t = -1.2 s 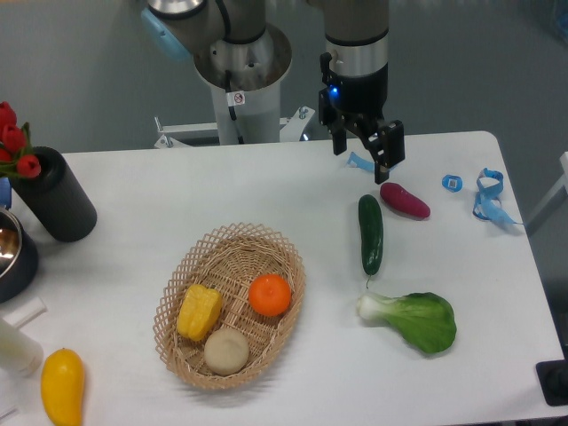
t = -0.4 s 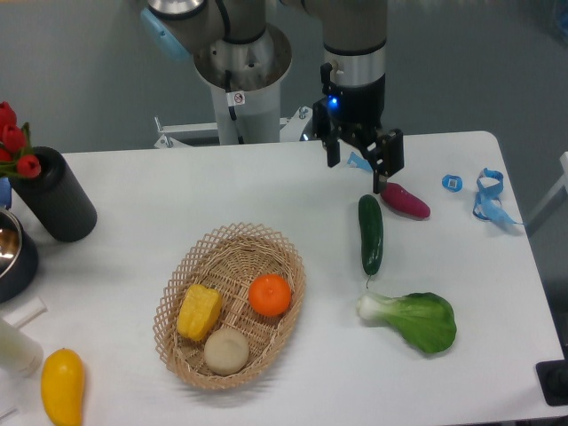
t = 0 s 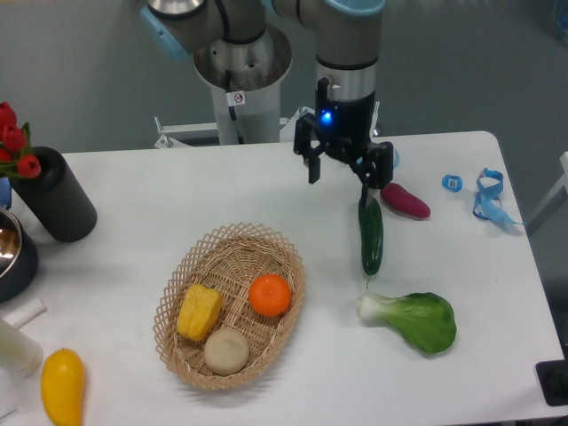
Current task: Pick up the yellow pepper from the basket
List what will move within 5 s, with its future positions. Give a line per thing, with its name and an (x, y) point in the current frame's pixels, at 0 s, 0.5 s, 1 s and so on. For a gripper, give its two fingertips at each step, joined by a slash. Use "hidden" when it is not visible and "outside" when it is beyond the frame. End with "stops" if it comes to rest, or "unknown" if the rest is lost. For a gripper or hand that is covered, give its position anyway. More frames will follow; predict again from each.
yellow bell pepper: (199, 312) (199, 312) (199, 312) (199, 312) (199, 312) (199, 312) (199, 312) (198, 313) (215, 317) (252, 324) (289, 331)
gripper: (370, 199)/(322, 180) (339, 227)/(285, 211) (296, 253)/(241, 240) (262, 288)/(213, 272) (247, 302)/(203, 283) (241, 307)/(199, 288) (235, 311)/(194, 292) (231, 312)/(200, 297) (221, 309)/(209, 303) (235, 320)/(220, 314) (294, 328)/(275, 324)

